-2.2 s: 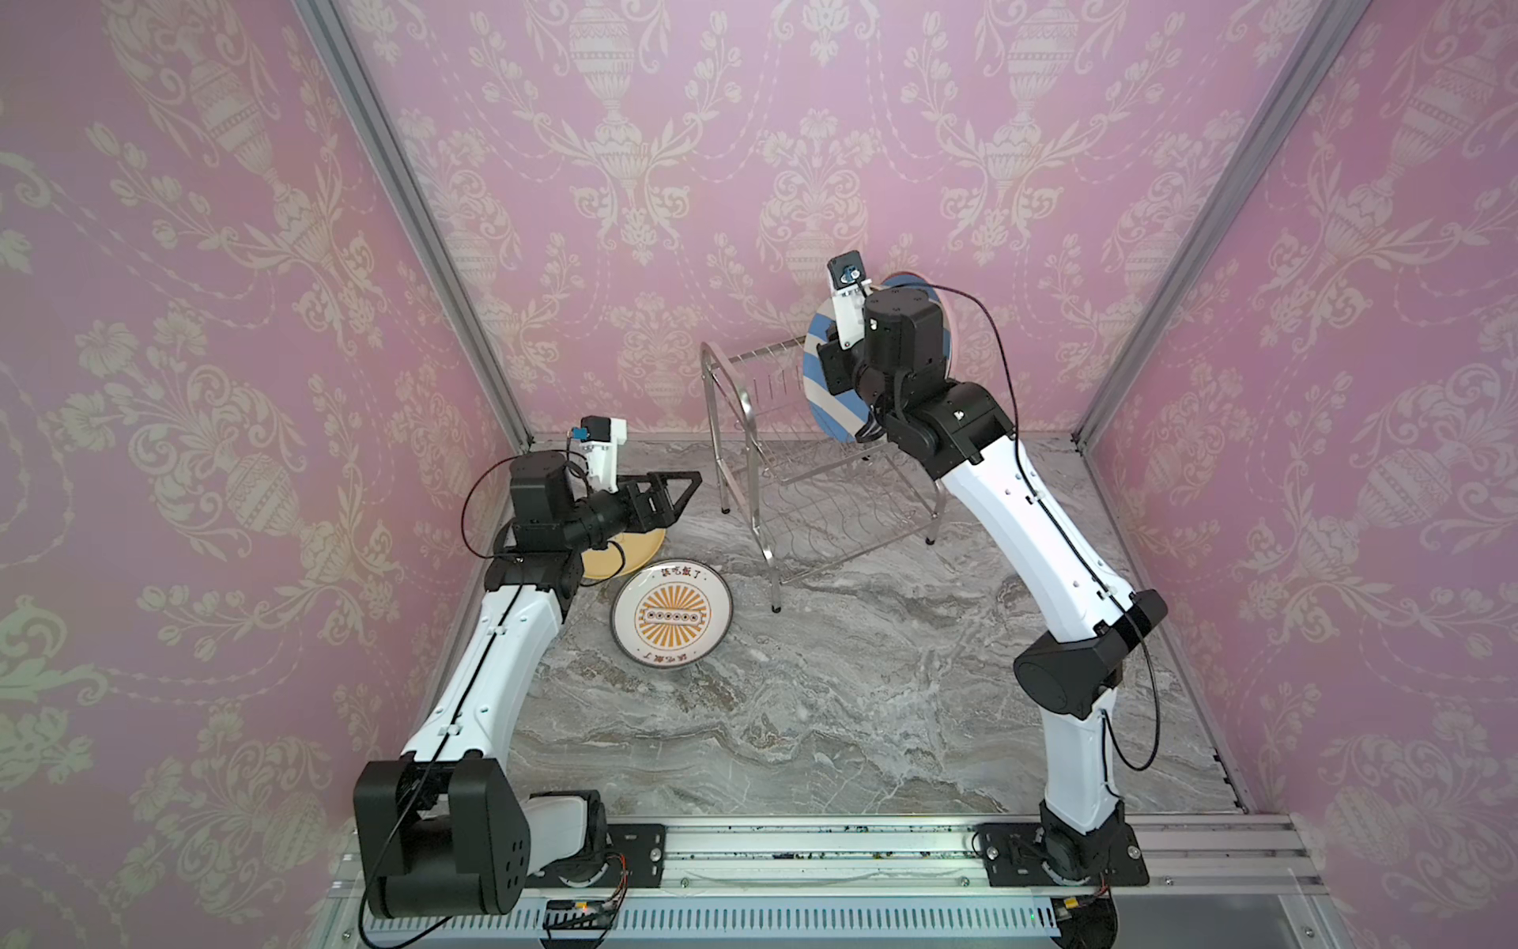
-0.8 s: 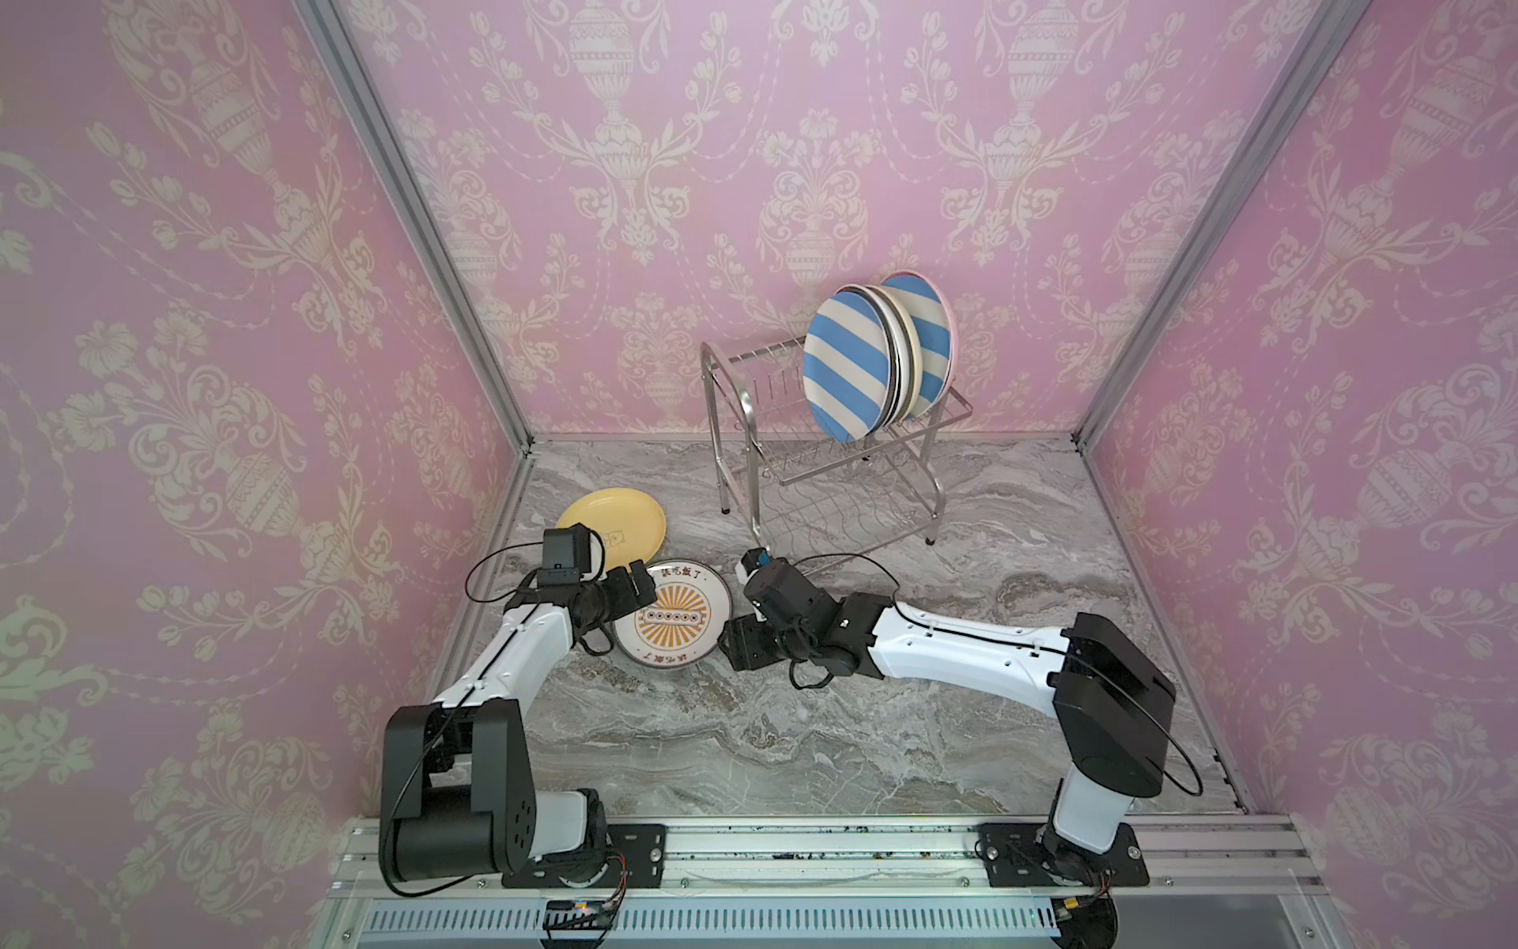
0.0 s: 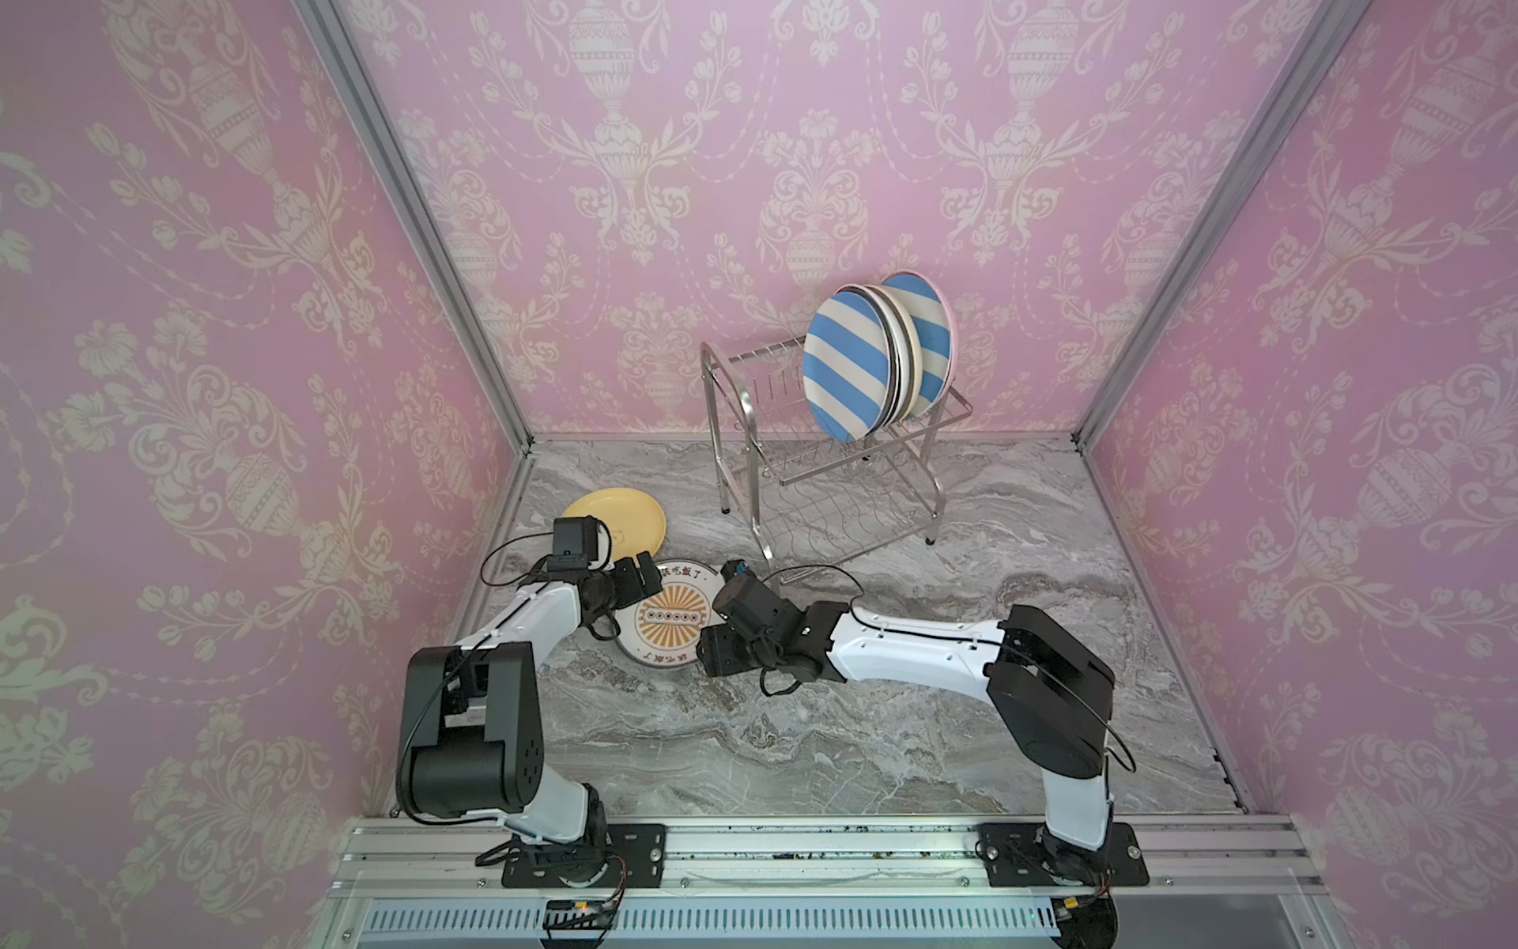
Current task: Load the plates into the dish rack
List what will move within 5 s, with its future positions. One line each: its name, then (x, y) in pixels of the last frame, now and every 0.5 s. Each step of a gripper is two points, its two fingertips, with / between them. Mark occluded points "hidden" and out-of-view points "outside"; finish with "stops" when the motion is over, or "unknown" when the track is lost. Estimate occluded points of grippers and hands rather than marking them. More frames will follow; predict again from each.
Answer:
white plate with orange sunburst: (671, 612) (676, 614) (701, 630) (724, 646) (738, 658) (742, 662) (745, 662) (748, 662) (750, 660) (774, 662) (892, 581)
robot's left gripper: (609, 599)/(659, 576) (624, 584)/(673, 566) (657, 578)/(706, 570) (680, 613)/(729, 608) (687, 626)/(736, 620) (688, 642)/(738, 636) (693, 641)/(742, 635) (695, 646)/(743, 641) (696, 647)/(747, 644) (674, 602)/(731, 603) (682, 516)/(740, 522)
robot's right gripper: (698, 650)/(736, 642) (704, 654)/(743, 643) (708, 664)/(747, 650) (744, 691)/(781, 677) (792, 674)/(825, 673) (788, 671)/(813, 674) (785, 667)/(803, 672) (790, 667)/(798, 670) (799, 661)/(801, 662) (825, 652)/(827, 652) (951, 576)/(954, 576)

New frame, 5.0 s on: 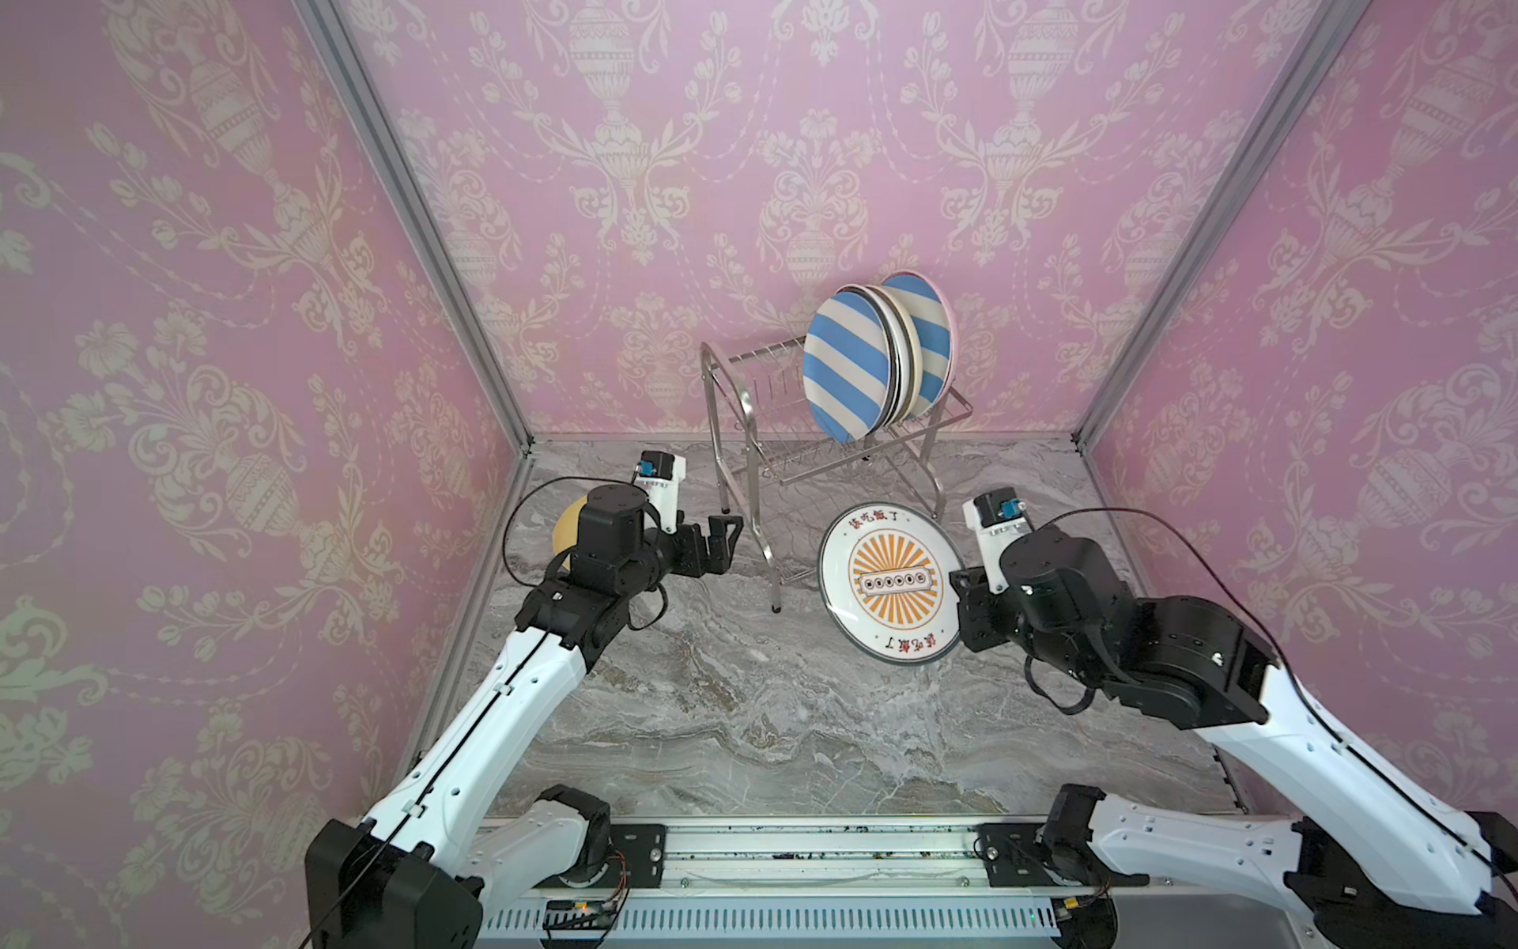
white plate with orange sunburst: (892, 581) (866, 441) (830, 347) (820, 343) (819, 352) (818, 358) (813, 362) (810, 368) (816, 369) stops
robot's left gripper: (682, 516)/(740, 522) (652, 478)/(709, 476) (662, 479)/(715, 477) (663, 483)/(716, 481) (664, 486)/(715, 484) stops
robot's right gripper: (951, 577)/(954, 576) (947, 419)/(951, 418) (875, 342)/(878, 341) (864, 341)/(867, 340) (862, 350)/(865, 349) (859, 356)/(862, 355) (845, 358)/(848, 357) (842, 365)/(846, 364) (839, 369)/(849, 365) (838, 358)/(857, 352) (834, 353)/(864, 343)

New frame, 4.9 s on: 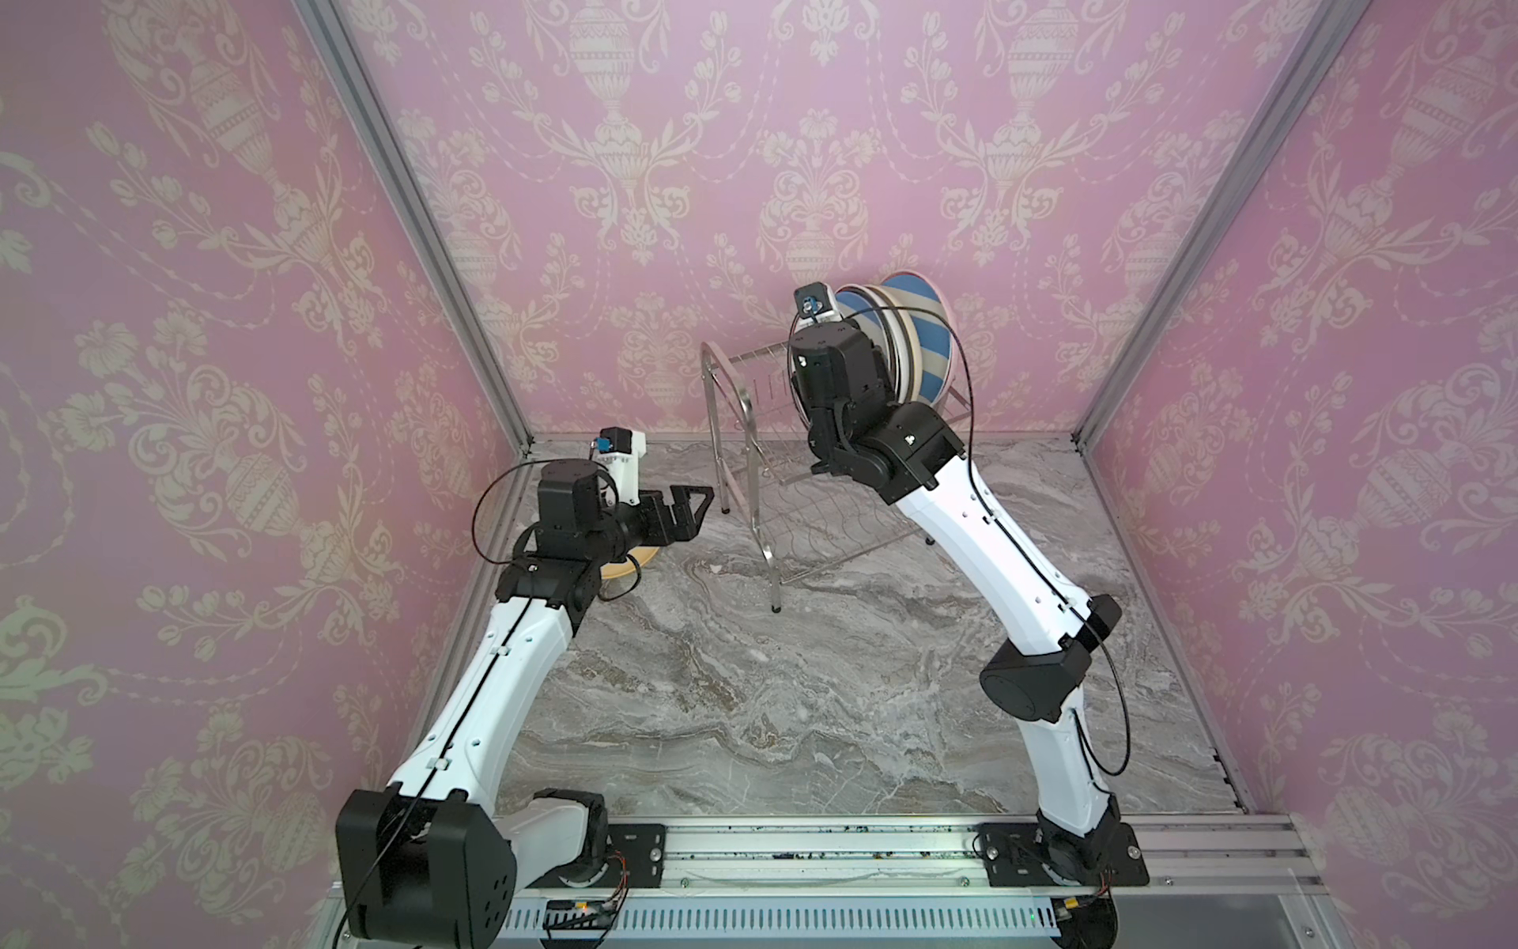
yellow plate: (610, 534) (610, 534) (610, 534) (610, 534) (610, 534) (608, 538) (607, 548) (632, 592) (666, 634) (705, 653) (712, 660)
robot's left gripper: (661, 496)/(711, 493) (627, 498)/(681, 488) (589, 463)/(647, 450) (592, 459)/(644, 452) (572, 459)/(620, 453) (580, 478)/(627, 475) (591, 497)/(636, 494) (598, 556)/(645, 546) (632, 595)/(681, 582) (668, 608)/(716, 599) (669, 620)/(718, 609)
robot's right gripper: (834, 353)/(863, 344) (849, 339)/(902, 322) (882, 431)/(950, 403) (847, 637)/(895, 605) (841, 640)/(888, 610) (831, 643)/(879, 616) (828, 637)/(878, 609) (815, 650)/(862, 620) (791, 680)/(835, 650) (808, 707)/(856, 682) (803, 702)/(841, 690)

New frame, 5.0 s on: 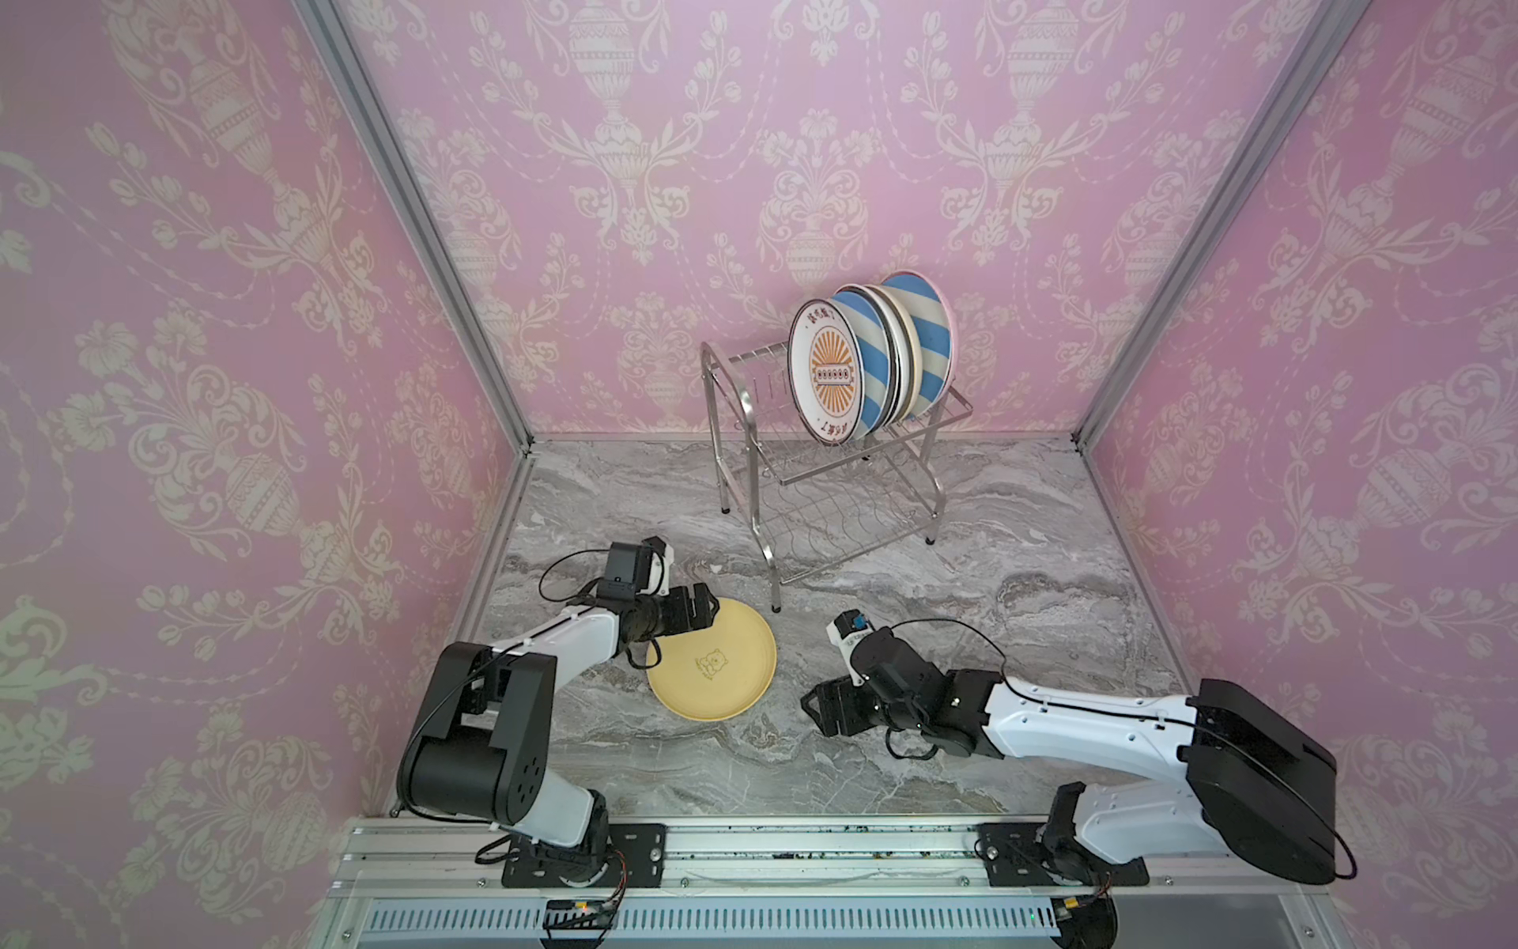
yellow plate: (712, 660) (719, 665) (725, 670) (726, 671) (726, 674) (733, 686) (748, 687) (780, 650) (887, 562) (866, 448) (834, 395)
robot's left gripper: (669, 618)/(717, 607) (670, 639)/(720, 627) (671, 657)/(720, 643) (673, 662)/(723, 650) (672, 665)/(722, 654) (659, 638)/(713, 628) (649, 622)/(705, 614) (653, 569)/(709, 564) (678, 505)/(732, 509) (669, 480)/(721, 486) (677, 478)/(718, 484)
robot's right gripper: (803, 703)/(843, 689) (779, 689)/(808, 687) (763, 683)/(784, 685) (768, 681)/(785, 683) (776, 681)/(787, 682) (785, 681)/(788, 681) (803, 677)/(805, 677) (845, 630)/(847, 629) (965, 543)/(968, 542) (935, 428)/(939, 427) (877, 348)/(881, 348)

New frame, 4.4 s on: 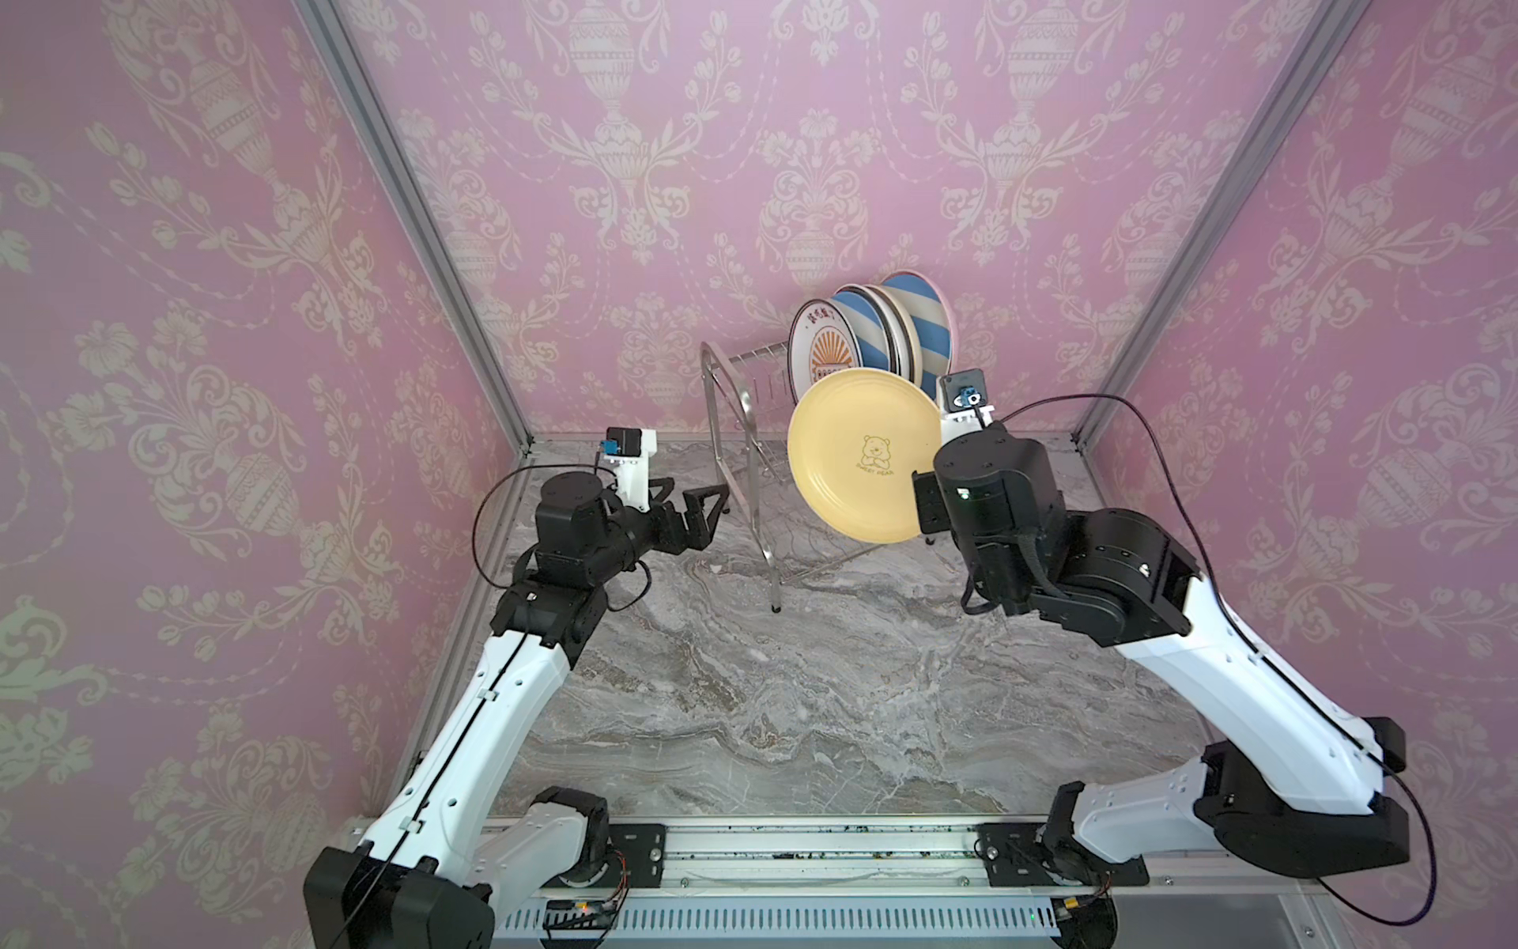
yellow plate: (870, 456) (838, 402) (806, 349) (803, 350) (805, 360) (805, 370) stops
robot's left gripper: (673, 483)/(726, 490) (677, 478)/(718, 483) (675, 483)/(716, 489) (678, 485)/(718, 492) (679, 489)/(718, 496) (679, 488)/(718, 496) (679, 488)/(718, 496) (678, 494)/(718, 500) (653, 489)/(701, 488) (564, 507)/(630, 494) (548, 610)/(611, 592)
robot's right gripper: (948, 442)/(952, 441) (885, 358)/(889, 357) (851, 331)/(854, 330) (849, 333)/(851, 332) (845, 338)/(847, 337) (843, 340)/(845, 339) (831, 350)/(843, 344) (818, 359)/(851, 344) (832, 351)/(893, 329) (1013, 473)/(1104, 470) (1002, 611)/(1068, 620)

